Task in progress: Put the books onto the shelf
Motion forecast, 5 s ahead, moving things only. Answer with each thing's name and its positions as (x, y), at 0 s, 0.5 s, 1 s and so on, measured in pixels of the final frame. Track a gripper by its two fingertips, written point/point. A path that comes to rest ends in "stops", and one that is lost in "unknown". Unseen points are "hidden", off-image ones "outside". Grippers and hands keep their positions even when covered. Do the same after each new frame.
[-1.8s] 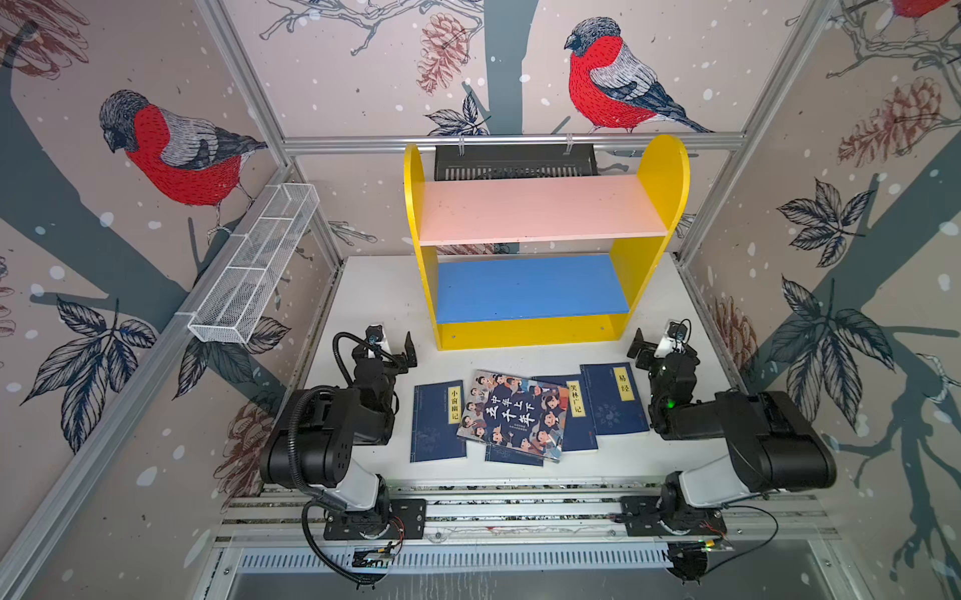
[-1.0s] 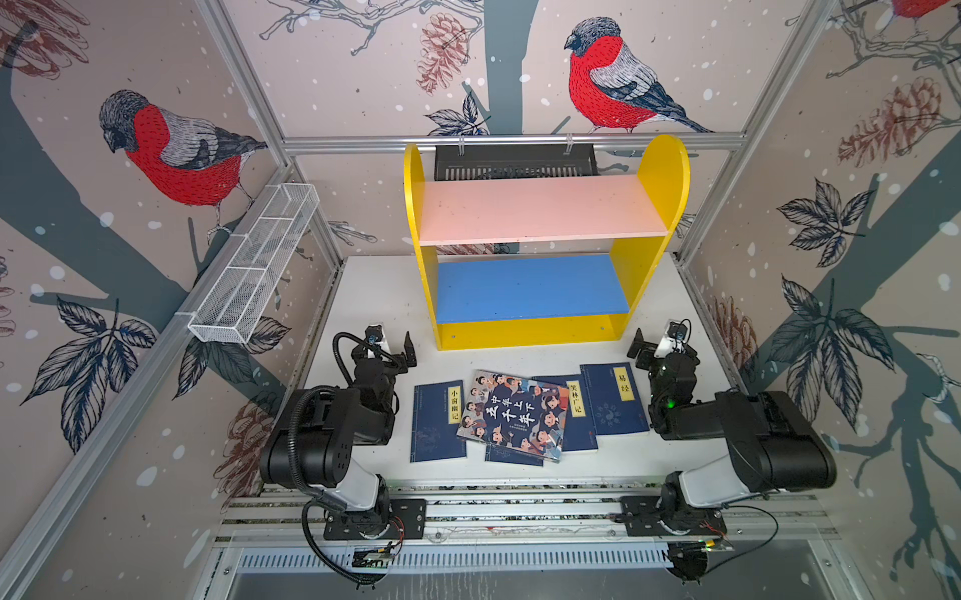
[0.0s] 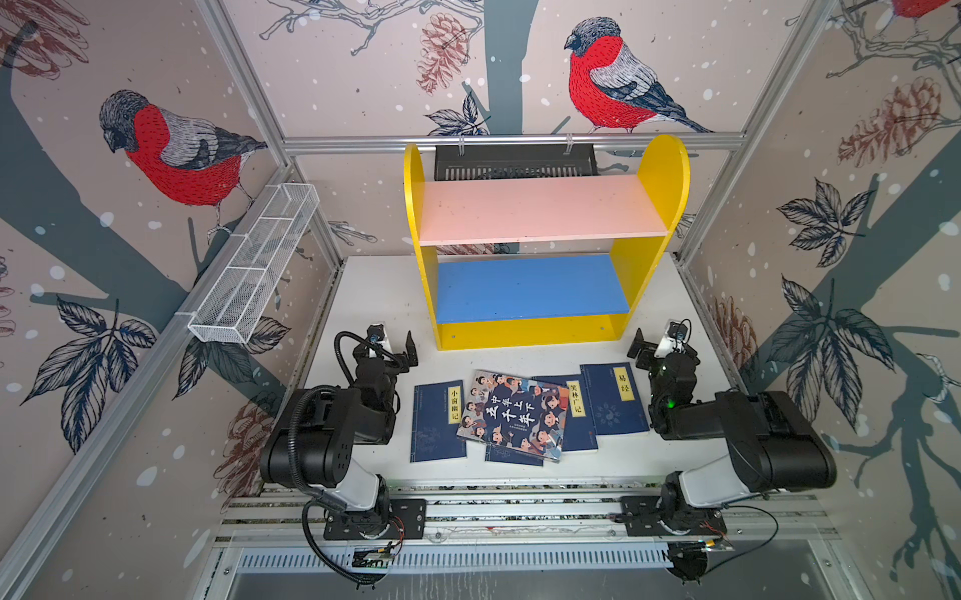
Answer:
robot's left gripper: (372, 336)/(408, 333) (372, 339)/(409, 337) (365, 311)/(405, 311) (382, 318)/(420, 320) (392, 345)/(424, 335) (424, 388)/(446, 374) (437, 396)/(459, 385) (450, 406)/(472, 398) (459, 416)/(481, 410) (464, 418)/(482, 412) (469, 421)/(485, 418)
robot's right gripper: (641, 327)/(678, 335) (642, 327)/(679, 335) (657, 316)/(695, 330) (665, 314)/(698, 340) (598, 364)/(628, 381) (545, 413)/(575, 423) (547, 444)/(574, 458) (545, 453)/(569, 471) (544, 449)/(564, 466) (543, 444)/(561, 461) (544, 444)/(558, 456)

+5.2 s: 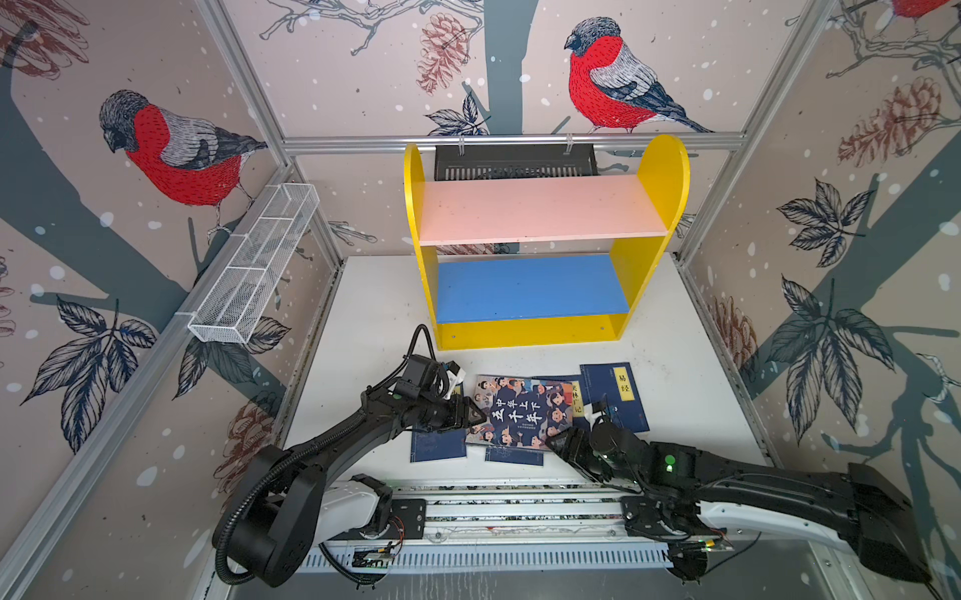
robot's left gripper: (471, 423)/(486, 419) (478, 425)/(493, 423) (490, 415)/(504, 417) (476, 408)/(496, 408) (478, 425)/(497, 422) (492, 429)/(507, 425) (486, 407)/(503, 409) (480, 389)/(498, 395) (479, 386)/(498, 394) (500, 391)/(516, 399) (509, 396)/(523, 404)
robot's right gripper: (545, 441)/(560, 454) (557, 421)/(570, 437) (563, 411)/(575, 429) (568, 413)/(579, 432) (568, 414)/(578, 434) (570, 409)/(579, 429) (565, 406)/(576, 426) (564, 406)/(574, 426) (562, 406)/(572, 426) (552, 403)/(564, 422) (551, 407)/(559, 419)

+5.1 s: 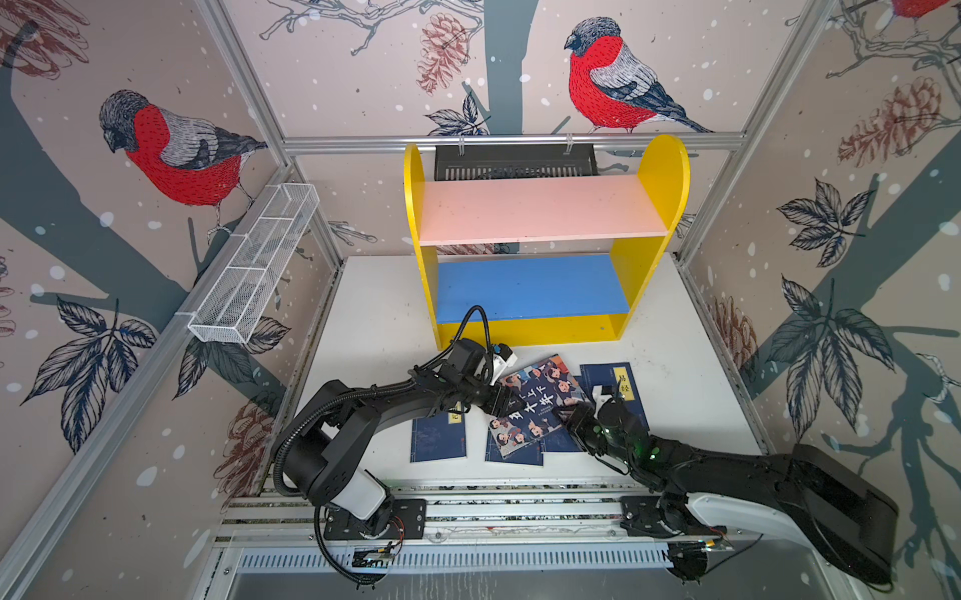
colorful illustrated book: (535, 405) (536, 403) (534, 403) (530, 394) (520, 383) (499, 361) (490, 320) (491, 261) (501, 222) (511, 202) (507, 203)
robot's left gripper: (511, 399)/(525, 407) (513, 396)/(528, 406) (491, 371)/(509, 379) (463, 357)/(483, 359) (445, 347)/(461, 344) (417, 328)/(434, 322) (406, 322)/(422, 313) (409, 323)/(423, 315) (412, 312)/(425, 304) (419, 301)/(431, 294) (417, 276)/(424, 268)
robot's right gripper: (552, 409)/(559, 419) (554, 406)/(557, 411) (555, 403)/(558, 408) (552, 390)/(555, 395) (546, 382)/(549, 386) (530, 360)/(532, 362) (521, 324)/(522, 325) (526, 268)/(527, 271) (534, 230)/(535, 235) (539, 216)/(540, 222) (529, 217)/(530, 225)

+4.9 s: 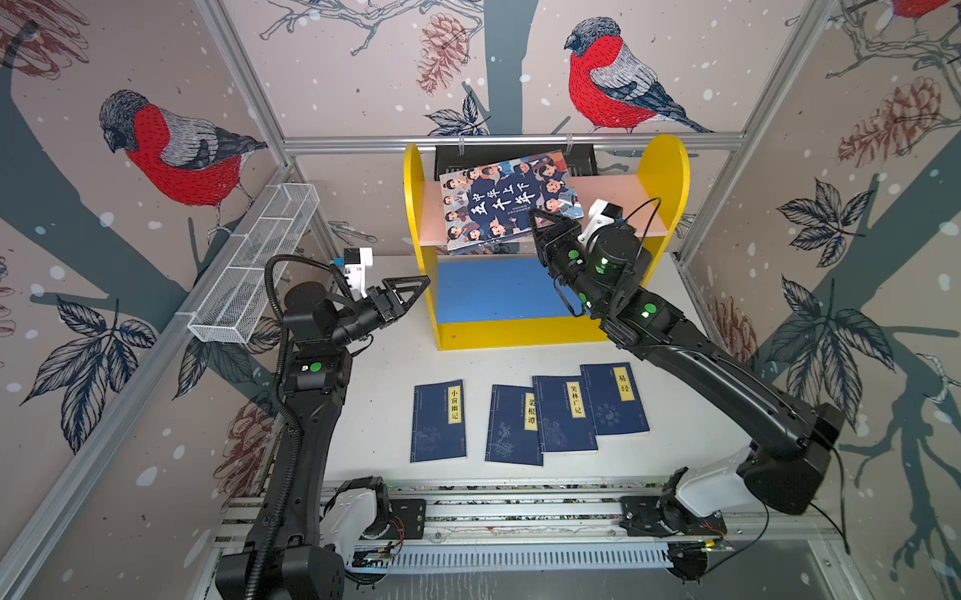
colorful illustrated book: (509, 201) (500, 207) (492, 212) stops
robot's left gripper: (420, 287)/(428, 279) (411, 261)/(415, 249) (405, 247)/(408, 235) (400, 242)/(408, 231) (398, 246)/(413, 244) (413, 246)/(440, 257) (415, 239)/(446, 250) (417, 237)/(448, 246) (417, 235)/(448, 243) (412, 235)/(444, 243) (400, 238)/(436, 243)
robot's right gripper: (530, 215)/(532, 223) (523, 222)/(524, 231) (515, 225)/(515, 235) (506, 212)/(504, 236) (513, 218)/(509, 245) (513, 215)/(510, 243) (511, 216)/(508, 243) (516, 216)/(513, 244) (530, 228)/(527, 255) (545, 232)/(542, 259) (548, 240)/(548, 264)

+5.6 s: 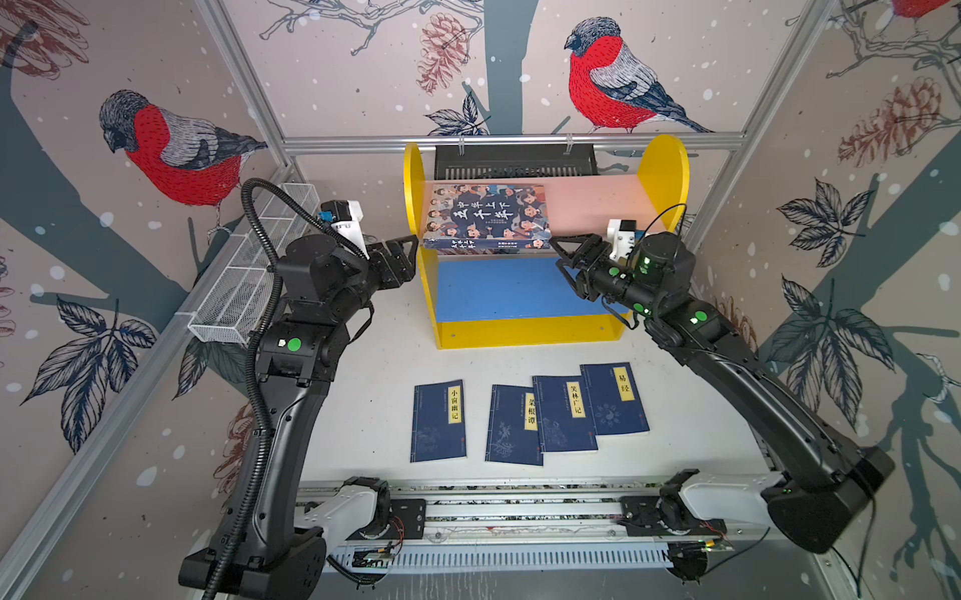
robot's left gripper: (384, 244)/(415, 238) (406, 246)/(427, 239) (422, 243)/(433, 239) (428, 241)/(433, 239) (428, 242)/(433, 240) (410, 243)/(422, 239) stops
robot's right gripper: (550, 245)/(556, 264) (546, 236)/(552, 252) (546, 235)/(553, 249) (544, 236)/(549, 246) (540, 236)/(545, 246) (538, 233)/(542, 241) (535, 228)/(539, 238) (547, 223)/(554, 235) (545, 234)/(557, 241) (532, 242)/(548, 245) (532, 243)/(549, 246)

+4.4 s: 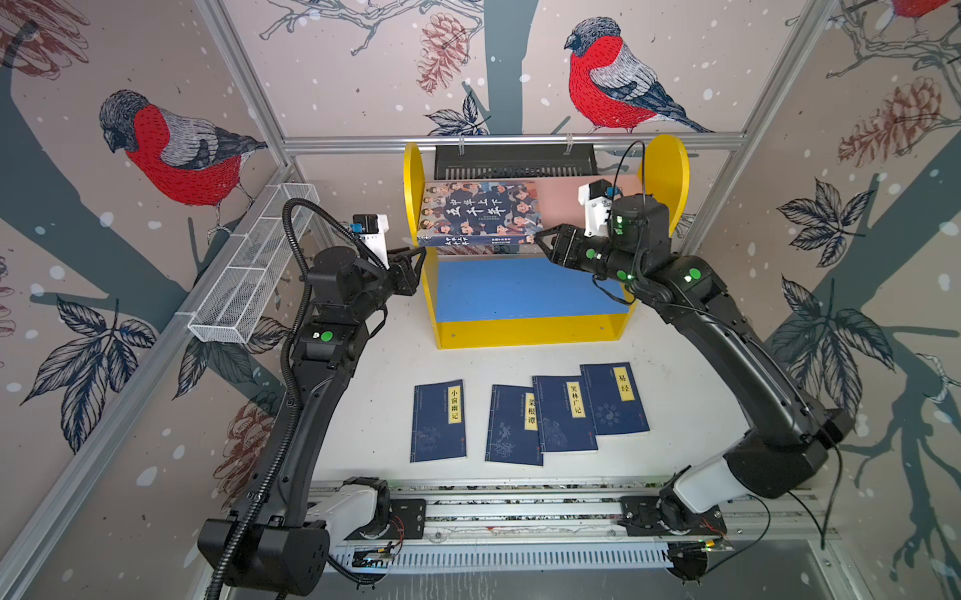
robot's left gripper: (410, 249)/(424, 249) (409, 249)/(423, 249) (409, 246)/(423, 245) (410, 245)/(424, 244) (409, 244)/(422, 244) (408, 244)/(422, 243) (406, 243)/(420, 243) (402, 250)/(417, 250) (402, 250)/(416, 250) (403, 257)/(417, 256) (423, 323)/(439, 318)
robot's right gripper: (535, 241)/(549, 245) (532, 244)/(549, 246) (532, 242)/(549, 244) (530, 237)/(548, 239) (533, 234)/(551, 237) (532, 233)/(551, 235) (533, 231)/(552, 234) (527, 235)/(544, 237) (522, 237)/(538, 239) (531, 234)/(551, 237) (579, 293)/(595, 294)

